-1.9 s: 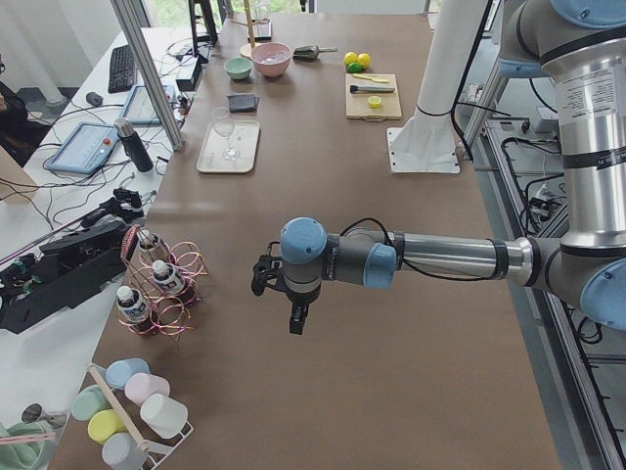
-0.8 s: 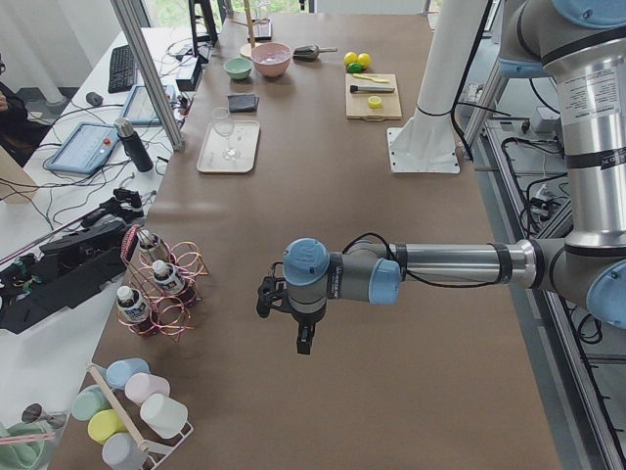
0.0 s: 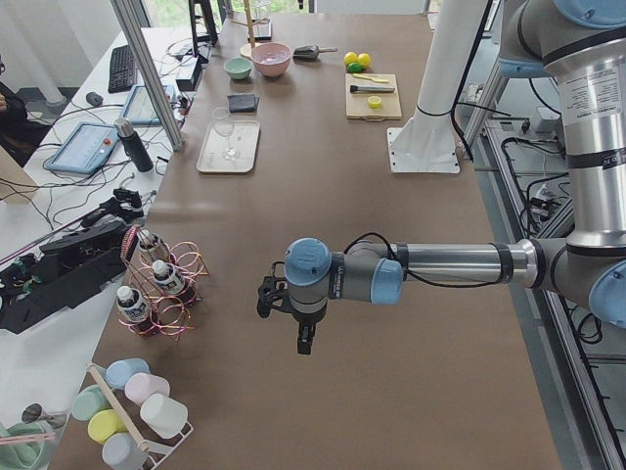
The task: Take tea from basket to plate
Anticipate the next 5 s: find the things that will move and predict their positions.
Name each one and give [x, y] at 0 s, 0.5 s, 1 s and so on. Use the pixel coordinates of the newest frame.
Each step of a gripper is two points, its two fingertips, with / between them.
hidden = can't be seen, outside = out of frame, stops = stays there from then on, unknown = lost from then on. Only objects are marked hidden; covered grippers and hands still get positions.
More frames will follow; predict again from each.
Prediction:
robot's left gripper: [306, 347]/[312, 312] [306, 349]/[311, 314] [306, 351]/[311, 316] [306, 350]/[311, 314] [304, 348]/[309, 313] [294, 338]/[293, 303] [255, 300]/[230, 273] [201, 271]/[165, 255] [172, 261]/[134, 248] [153, 257]/[115, 244] [149, 252]/[112, 240]
robot's right gripper: [304, 16]/[305, 7] [304, 15]/[305, 7] [304, 15]/[305, 7] [303, 13]/[303, 5] [298, 13]/[297, 6] [293, 19]/[286, 14] [291, 22]/[279, 17] [290, 20]/[276, 14] [291, 20]/[277, 15] [301, 27]/[283, 23] [311, 44]/[291, 42]

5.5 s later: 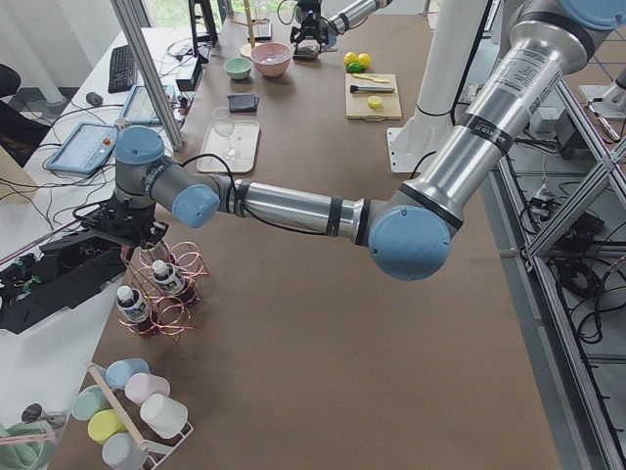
copper wire basket: [163, 287] [179, 268] [195, 249] [226, 216] [269, 171] [310, 129] stops
tea bottle: [155, 251] [171, 234] [187, 217] [216, 188] [257, 148] [295, 112] [297, 112] stops
tea bottle: [173, 282] [191, 263] [208, 245] [239, 213] [282, 169] [323, 127] stops
tea bottle: [137, 310] [155, 291] [173, 272] [207, 238] [254, 191] [299, 148] [302, 147] stops
robot's left gripper: [146, 247]/[121, 239] [135, 237]/[125, 234] [160, 205]/[150, 202] [233, 146]/[225, 144] [293, 101]/[286, 100] [308, 84]/[302, 84] stops
robot's right gripper: [320, 55]/[298, 54] [332, 61]/[310, 62] [330, 59]/[308, 60] [327, 55]/[306, 56] [326, 51]/[304, 52] [326, 51]/[304, 51] [326, 51]/[304, 51] [326, 51]/[304, 51] [324, 52]/[303, 52] [314, 59]/[293, 58] [308, 72]/[286, 70]

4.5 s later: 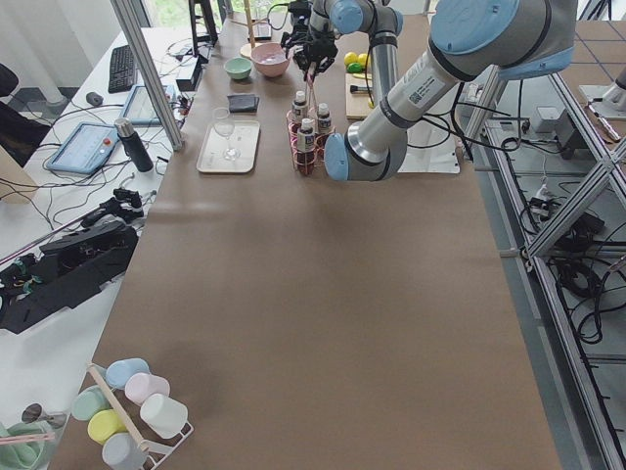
copper wire basket: [310, 130] [310, 130] [310, 130] [310, 130] [310, 130] [309, 130] [308, 130] [308, 130] [307, 130] [300, 135] [286, 145]
tea bottle: [300, 114] [300, 114] [299, 114] [299, 114] [299, 114] [298, 113] [296, 113] [284, 93] [271, 72] [256, 67] [241, 78]
tea bottle: [324, 128] [323, 128] [323, 128] [323, 128] [323, 128] [322, 128] [322, 128] [321, 128] [321, 128] [314, 134] [299, 145]
tea bottle: [305, 147] [305, 147] [305, 147] [305, 147] [305, 147] [306, 147] [306, 147] [306, 147] [306, 147] [296, 153] [277, 166]
robot's left gripper: [311, 84]/[305, 83] [310, 83]/[304, 82] [309, 84]/[303, 83] [310, 84]/[304, 83] [310, 83]/[304, 83] [309, 85]/[303, 84] [309, 87]/[303, 87] [309, 88]/[303, 87] [310, 88]/[304, 88] [306, 85]/[300, 84] [292, 78]/[285, 77]
robot's right gripper: [314, 59]/[292, 58] [308, 73]/[286, 71] [317, 90]/[294, 88] [318, 97]/[296, 94] [318, 102]/[297, 98] [313, 103]/[297, 99] [303, 99]/[295, 97] [300, 87]/[292, 85] [292, 63]/[284, 61] [260, 34]/[252, 31] [224, 30]/[218, 26]

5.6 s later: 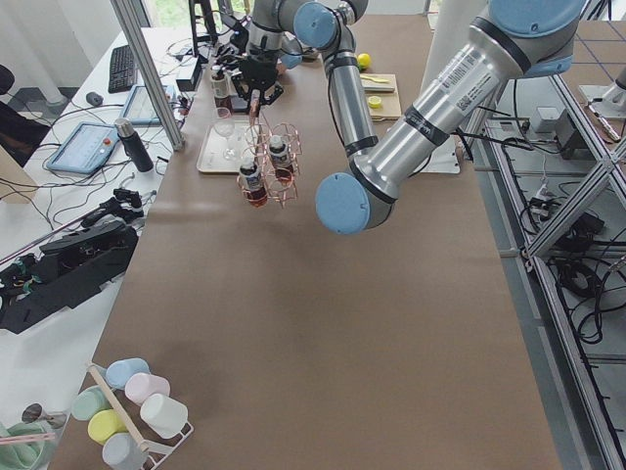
copper wire basket: [269, 157] [235, 196] [201, 236] [184, 273] [180, 286] stops
tea bottle: [222, 92] hidden hidden [230, 113] stops
tea bottle: [281, 160] [247, 197] [214, 235] [196, 269] [194, 283] stops
tea bottle: [252, 182] [215, 221] [177, 261] [157, 298] [148, 311] [151, 310] stops
robot's left gripper: [267, 109]/[260, 107] [215, 152]/[207, 150] [174, 202]/[165, 199] [157, 234]/[148, 232] [163, 251]/[132, 243] [203, 277]/[170, 257] [239, 299]/[218, 270] [249, 302]/[248, 267] [257, 287]/[262, 254] [264, 281]/[268, 248] [265, 281]/[269, 249]
robot's right gripper: [218, 69]/[213, 65] [225, 88]/[220, 84] [228, 95]/[224, 91] [230, 96]/[225, 92] [232, 95]/[224, 88] [234, 80]/[221, 70] [234, 59]/[221, 51] [255, 35]/[247, 30] [288, 21]/[286, 17] [308, 21]/[310, 14] [316, 20]/[318, 13]

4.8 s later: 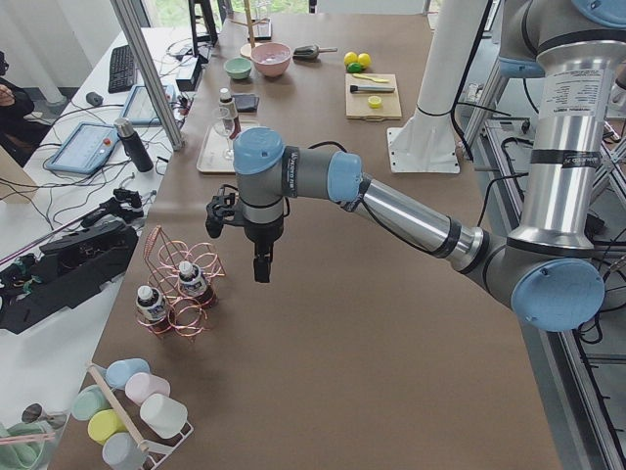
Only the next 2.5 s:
robot's left gripper: [264, 281]/[269, 248] [264, 282]/[269, 249] [262, 279]/[267, 247] [262, 280]/[267, 247] [264, 287]/[268, 254] [261, 320]/[266, 286]

